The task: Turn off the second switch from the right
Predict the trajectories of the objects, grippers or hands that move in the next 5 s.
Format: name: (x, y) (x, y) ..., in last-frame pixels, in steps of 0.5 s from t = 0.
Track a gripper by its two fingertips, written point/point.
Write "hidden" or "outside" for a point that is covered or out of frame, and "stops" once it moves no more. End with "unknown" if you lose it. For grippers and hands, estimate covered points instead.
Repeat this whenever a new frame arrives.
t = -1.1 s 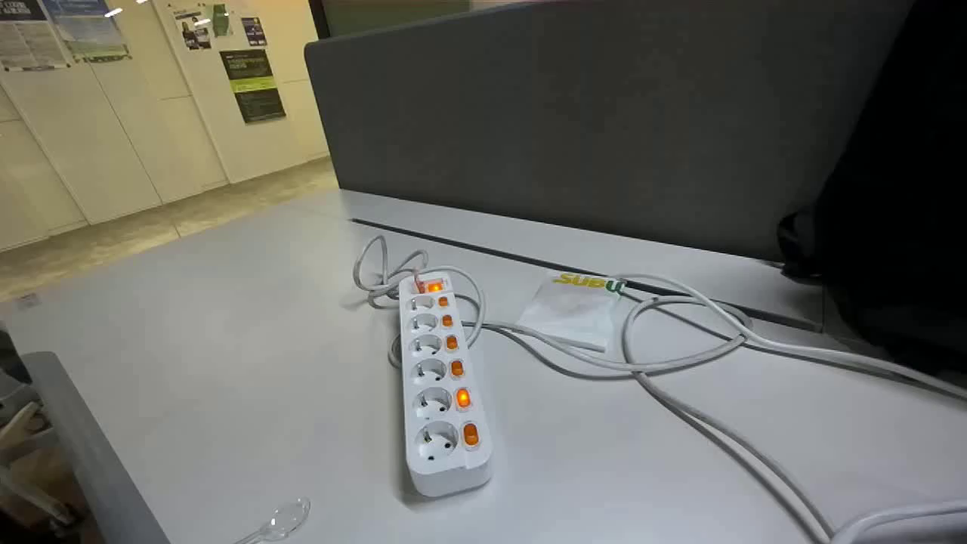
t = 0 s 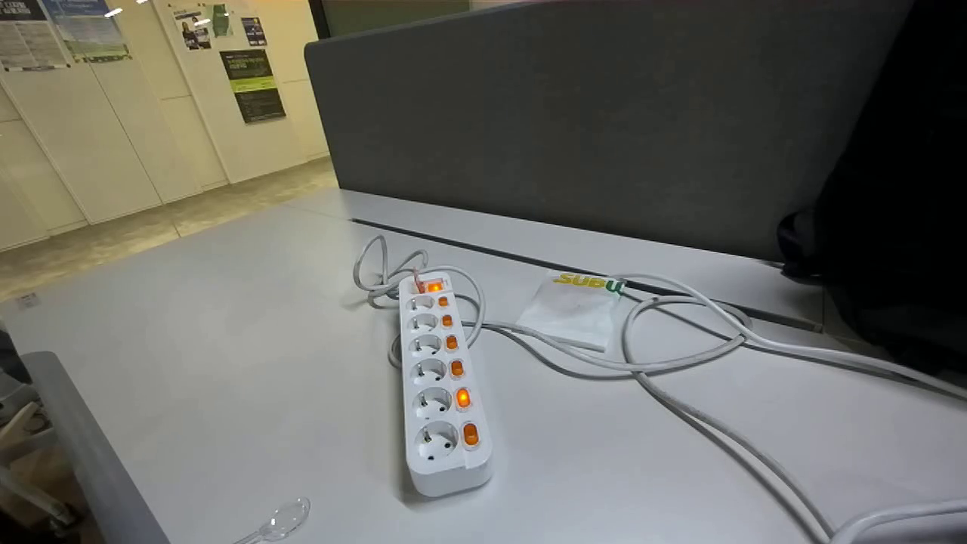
gripper: outside outside (433, 128)/(347, 123) (396, 249)/(383, 245) (393, 330)/(393, 330) (398, 342)/(397, 341) (450, 321)/(449, 321) (484, 372)/(484, 371) (447, 382)/(447, 381) (451, 364)/(451, 364) (463, 371)/(463, 371)

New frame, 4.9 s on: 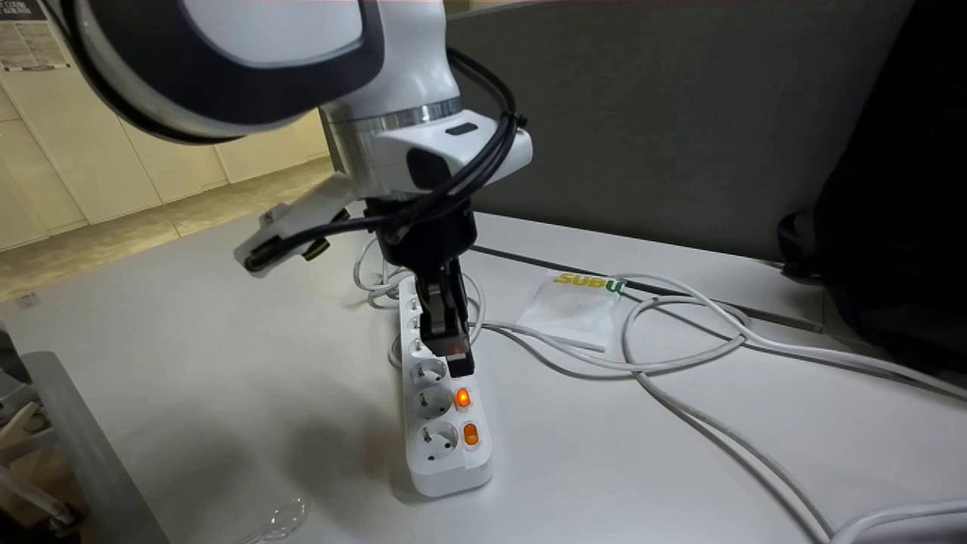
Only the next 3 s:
gripper: (464, 371)/(464, 371) (462, 370)/(462, 369) (459, 383)/(459, 382) (466, 387)/(466, 387) (466, 391)/(466, 390) (474, 388)/(474, 387) (474, 388)/(474, 388)

